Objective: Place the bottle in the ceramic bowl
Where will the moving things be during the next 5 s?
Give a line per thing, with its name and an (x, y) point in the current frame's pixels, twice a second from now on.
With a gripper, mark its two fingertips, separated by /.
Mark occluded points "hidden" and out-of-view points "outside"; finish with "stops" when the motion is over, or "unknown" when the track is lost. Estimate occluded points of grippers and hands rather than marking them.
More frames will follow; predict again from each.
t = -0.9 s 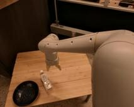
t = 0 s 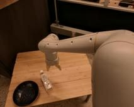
robot's right gripper: (47, 70)/(60, 69) (47, 70)/(60, 68) (47, 70)/(60, 68) (45, 68)/(58, 68) (41, 70)/(53, 70) (37, 75)/(49, 74) (38, 78)/(49, 76) (39, 80)/(50, 79) (42, 80)/(47, 80) (46, 80)/(46, 80) (48, 79)/(48, 79)

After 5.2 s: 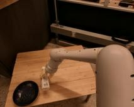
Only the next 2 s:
clear plastic bottle with white cap: (45, 79) (30, 79) (23, 81) (24, 85) (27, 88)
robot's right gripper: (45, 78)/(46, 78) (29, 77)/(31, 77) (16, 83)/(27, 79) (15, 84)/(29, 78) (15, 84)/(29, 78)

